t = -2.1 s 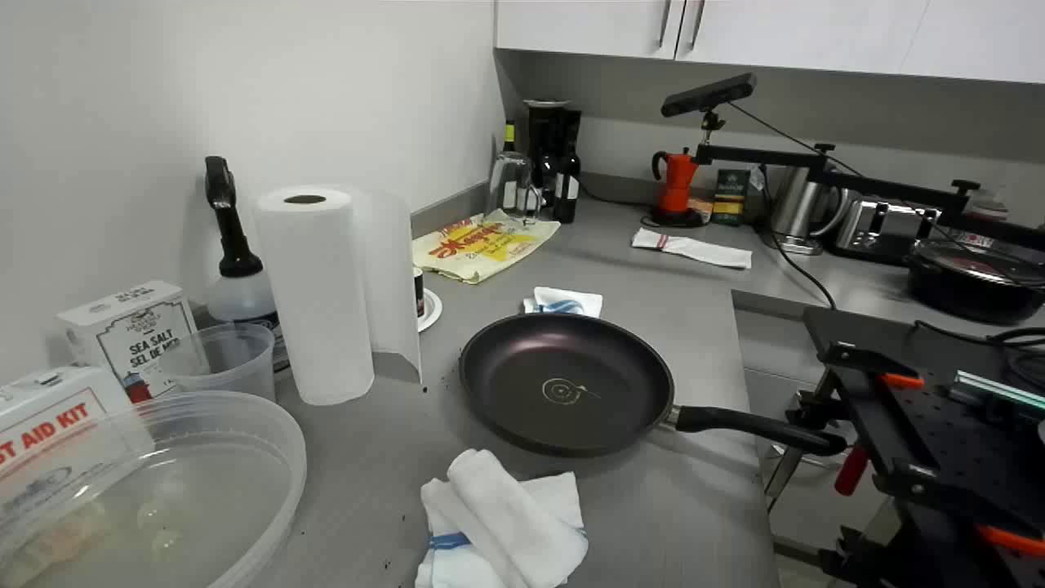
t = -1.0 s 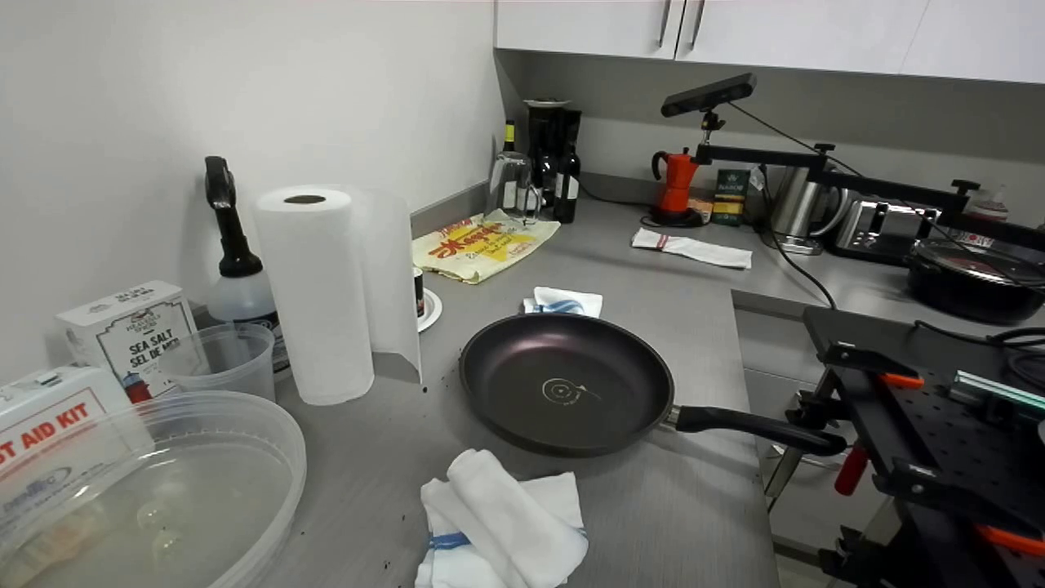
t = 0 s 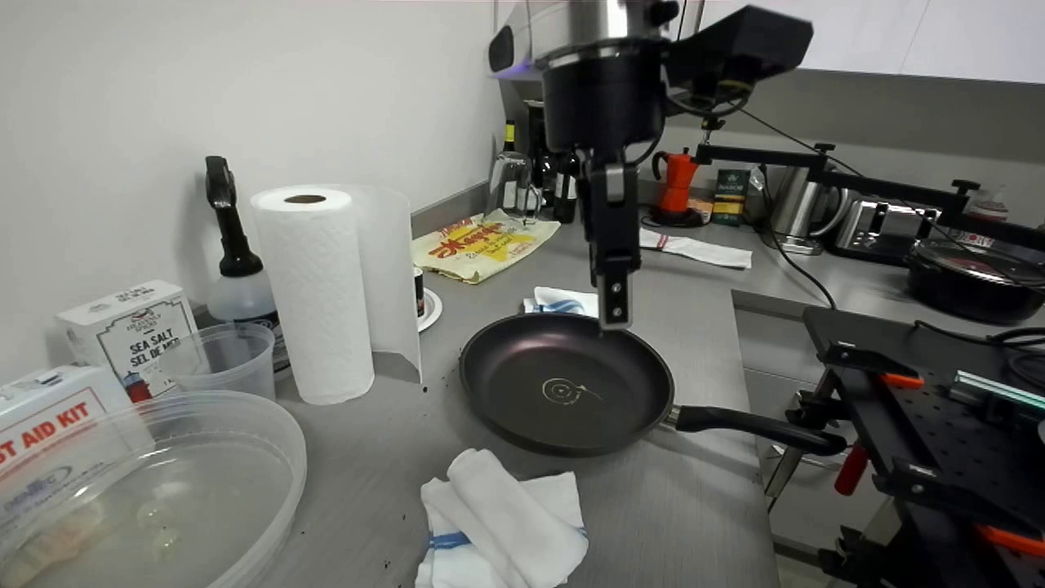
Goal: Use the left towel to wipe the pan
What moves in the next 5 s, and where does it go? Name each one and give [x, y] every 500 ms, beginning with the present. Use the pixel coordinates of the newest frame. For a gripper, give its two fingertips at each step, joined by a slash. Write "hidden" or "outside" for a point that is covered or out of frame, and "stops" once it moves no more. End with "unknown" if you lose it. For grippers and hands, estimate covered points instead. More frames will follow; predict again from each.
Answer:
white towel with blue stripe: [501, 528] [501, 528] [501, 528] [501, 528] [501, 528] [501, 528] [496, 530] [487, 534] [478, 532] [463, 486] [440, 363]
gripper: [604, 283]/[616, 322] [543, 346]/[521, 397] [524, 380]/[492, 433] [529, 411]/[497, 465] [528, 455]/[497, 520] [536, 496]/[508, 570] [517, 524]/outside [504, 538]/[487, 579] [494, 545]/[489, 557] [477, 516]/[470, 527] [450, 389]/[442, 397]

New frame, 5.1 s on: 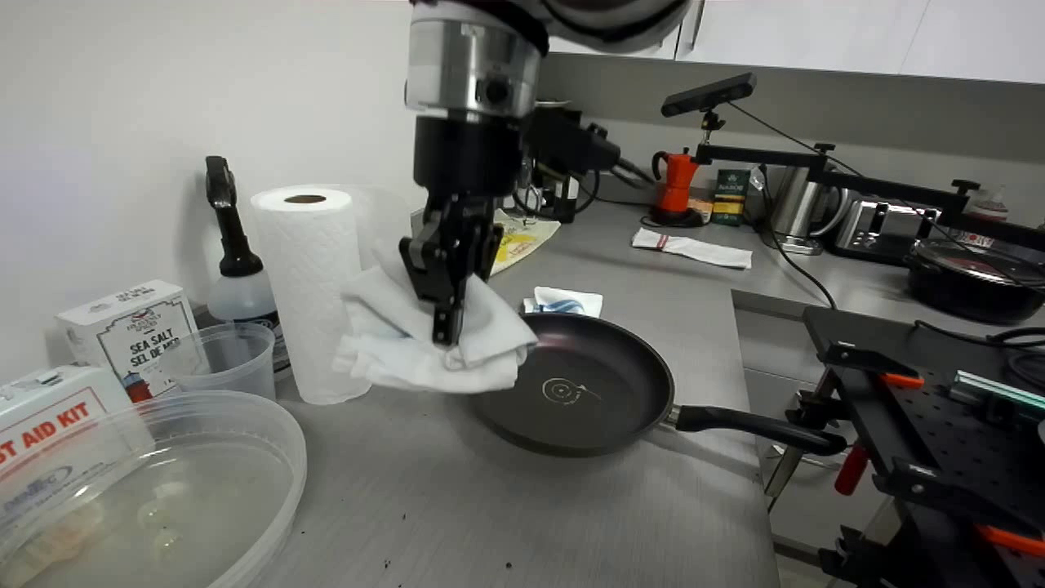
white towel with blue stripe: [434, 330] [467, 286] [499, 243] [530, 204] [545, 226] [560, 248] [568, 270] [573, 292] [574, 306] [571, 313] [567, 320]
gripper: [453, 343]/[445, 349] [508, 213]/[502, 215] [534, 200]/[529, 203] [542, 215]/[537, 218] [555, 228]/[550, 231] [574, 252]/[571, 255] [572, 280]/[569, 284] [580, 300]/[577, 305] [588, 308]/[585, 313] [581, 315]/[578, 321] [575, 321]/[573, 327]

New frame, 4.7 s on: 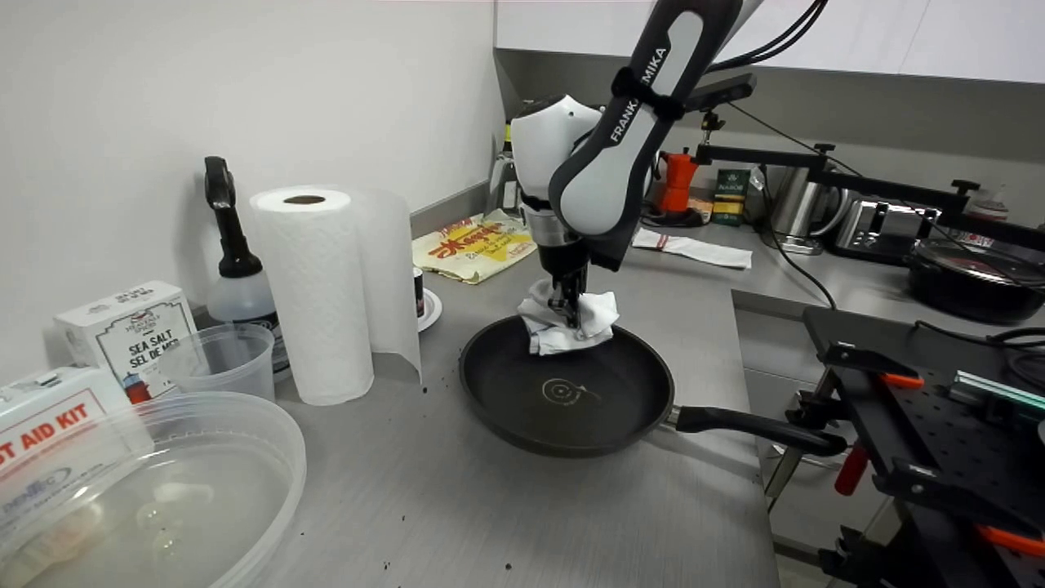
white towel with blue stripe: [568, 319] [567, 321] [570, 327] [556, 342] [529, 381] [520, 401] [501, 381] [476, 338] [458, 303] [491, 360] [526, 468]
gripper: [578, 319]/[575, 325] [576, 322]/[574, 328] [578, 342]/[576, 348] [569, 349]/[567, 356] [538, 393]/[534, 400] [526, 411]/[521, 417] [512, 390]/[505, 394] [489, 345]/[481, 348] [462, 286]/[454, 288] [510, 352]/[505, 357] [566, 476]/[566, 488]

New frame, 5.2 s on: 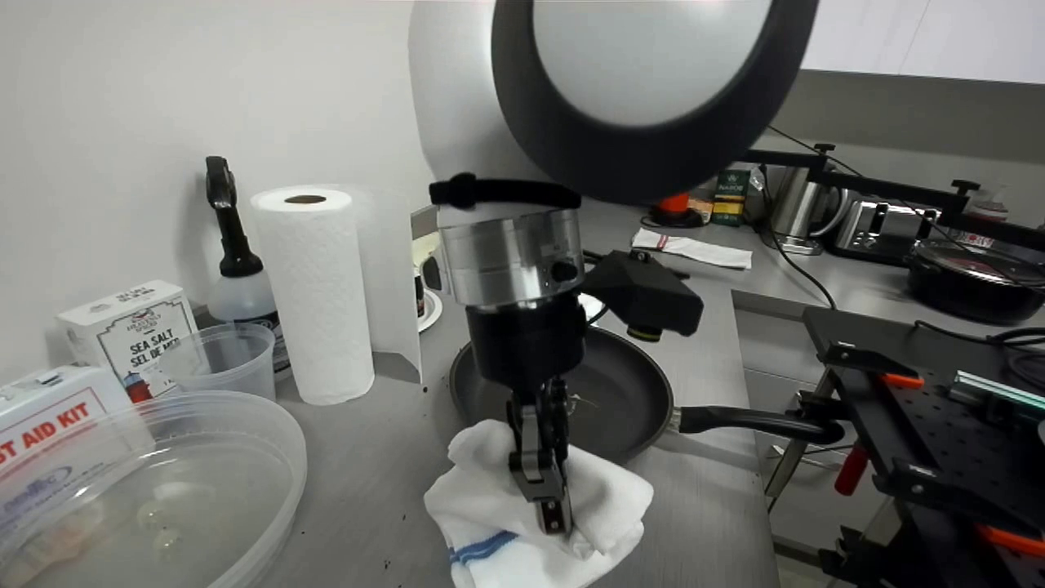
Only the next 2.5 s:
white towel with blue stripe: [534, 511] [503, 549] [481, 560] [488, 572] stops
gripper: [558, 510]/[558, 523] [522, 564]/[520, 580] [493, 566]/[490, 581] [511, 551]/outside [530, 475]/[510, 566] [543, 301]/[528, 337]

